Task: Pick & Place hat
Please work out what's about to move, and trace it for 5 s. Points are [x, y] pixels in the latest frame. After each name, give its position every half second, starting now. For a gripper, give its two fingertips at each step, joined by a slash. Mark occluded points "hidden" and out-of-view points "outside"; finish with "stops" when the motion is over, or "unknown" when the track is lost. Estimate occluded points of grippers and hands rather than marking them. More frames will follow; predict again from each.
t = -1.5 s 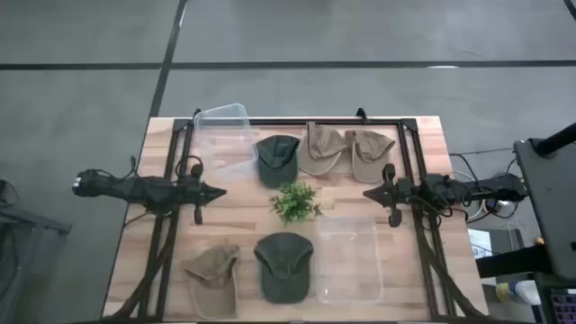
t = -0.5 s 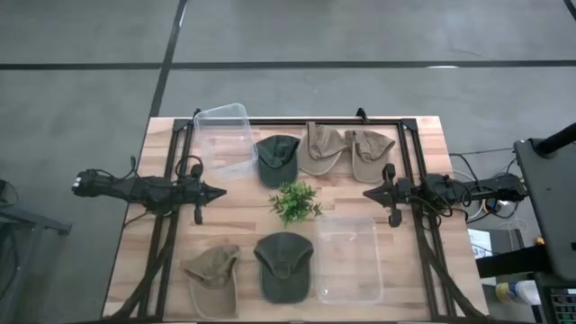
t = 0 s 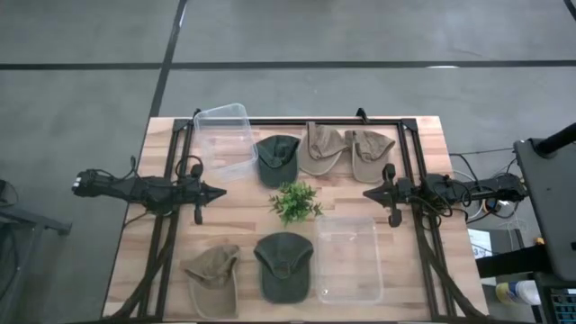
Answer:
robot's right gripper: [362, 194]/[362, 194] [365, 192]/[364, 192] [367, 183]/[367, 183] [367, 179]/[366, 179] [360, 179]/[356, 179] [356, 170]/[361, 169] [374, 167]/[383, 165] [382, 177]/[390, 177] [382, 177]/[389, 179] [385, 173]/[391, 177] [384, 171]/[389, 175]

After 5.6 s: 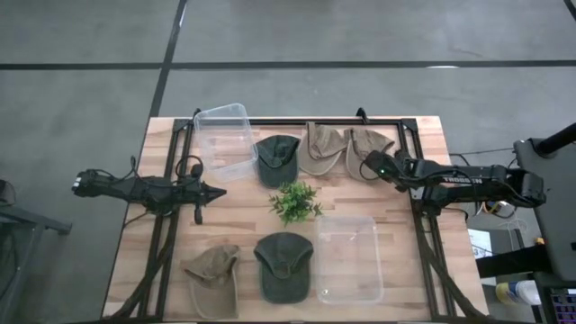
tan baseball cap: [368, 153] [364, 147] [357, 141] [350, 136] [350, 148] [346, 185] [327, 230] [328, 254] [333, 252] [340, 255] [345, 262]
robot's right gripper: [376, 168]/[377, 168] [378, 157]/[378, 158] [376, 139]/[377, 139] [372, 146]/[372, 146] [377, 159]/[377, 159] [369, 198]/[369, 198] [350, 240]/[350, 240] [359, 266]/[359, 266] [359, 260]/[359, 260] [371, 275]/[377, 273] [350, 257]/[358, 253]

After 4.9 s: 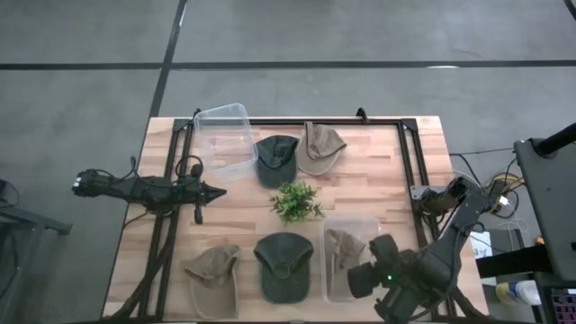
robot's left gripper: [225, 194]/[225, 194] [225, 194]/[225, 194] [224, 186]/[224, 186] [224, 185]/[224, 185] [222, 180]/[222, 180] [214, 165]/[214, 165] [206, 156]/[206, 156] [195, 150]/[195, 150] stops
robot's right gripper: [358, 268]/[366, 265] [331, 210]/[338, 207] [316, 169]/[324, 168] [315, 159]/[322, 158] [319, 158]/[325, 156] [327, 159]/[332, 155] [319, 160]/[322, 158] [319, 162]/[322, 161] [339, 151]/[342, 150] [359, 155]/[361, 155] [333, 167]/[342, 172]

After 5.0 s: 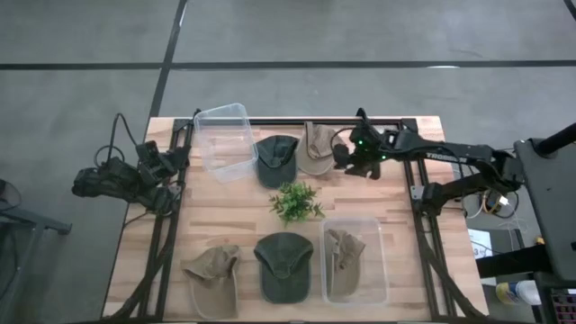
tan baseball cap: [320, 148] [320, 148] [320, 148] [320, 148] [319, 148] [316, 148] [325, 143] [313, 125] [301, 106] [255, 101] [220, 113]
robot's left gripper: [195, 150]/[195, 150] [196, 150]/[195, 150] [195, 150]/[195, 150] [195, 149]/[195, 150] [195, 150]/[195, 150] [195, 150]/[195, 150] [195, 150]/[195, 150] [195, 149]/[195, 149] [192, 147]/[192, 147] [186, 143]/[186, 143] [184, 142]/[184, 142]
robot's right gripper: [333, 167]/[342, 172] [327, 162]/[337, 168] [320, 162]/[330, 168] [328, 161]/[338, 167] [328, 157]/[335, 161] [332, 157]/[332, 157] [344, 146]/[344, 146] [342, 128]/[342, 128] [321, 117]/[321, 117] [279, 107]/[279, 107] [247, 114]/[247, 114]

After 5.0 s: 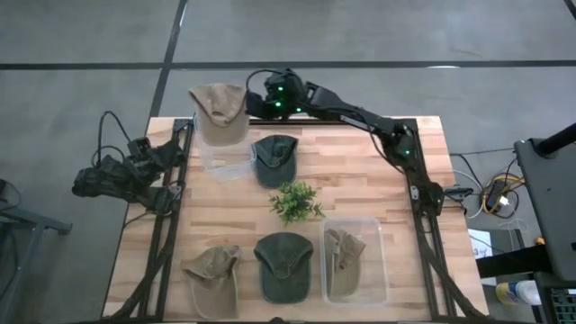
tan baseball cap: [220, 113] [220, 128] [225, 133] [229, 139] [233, 144] stops
robot's left gripper: [184, 142]/[184, 142] [183, 142]/[183, 142] [183, 143]/[183, 143] [183, 143]/[183, 143] [196, 153]/[196, 153] [229, 174]/[227, 175] [237, 214]/[241, 219] [239, 252]/[242, 260] [232, 257]/[227, 269] [243, 268]/[235, 278] [239, 284]/[229, 293]
robot's right gripper: [247, 114]/[247, 114] [246, 126]/[246, 126] [246, 128]/[247, 128] [237, 125]/[244, 126] [237, 131]/[244, 130] [267, 142]/[271, 134] [310, 145]/[313, 133] [325, 147]/[327, 135] [326, 142]/[331, 130] [324, 148]/[330, 138] [322, 155]/[328, 144]

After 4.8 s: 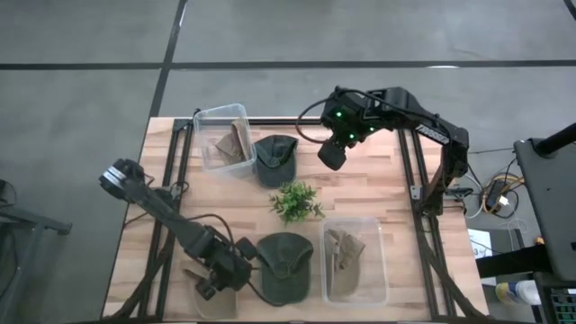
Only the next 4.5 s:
tan baseball cap: [212, 283] [212, 283] [212, 284] [216, 278] [225, 262] [234, 247] [244, 239] [254, 231] stops
robot's left gripper: [240, 277]/[231, 287] [241, 284]/[232, 292] [236, 282]/[235, 283] [228, 273]/[228, 274] [230, 254]/[230, 254] [242, 226]/[242, 226] [247, 209]/[247, 210] [255, 206]/[255, 206] stops
robot's right gripper: [322, 154]/[329, 143] [320, 154]/[327, 144] [320, 154]/[327, 144] [319, 164]/[325, 153] [319, 184]/[322, 172] [314, 200]/[316, 187] [295, 207]/[296, 193] [279, 216]/[281, 204] [274, 219]/[277, 210] [276, 216]/[276, 216]

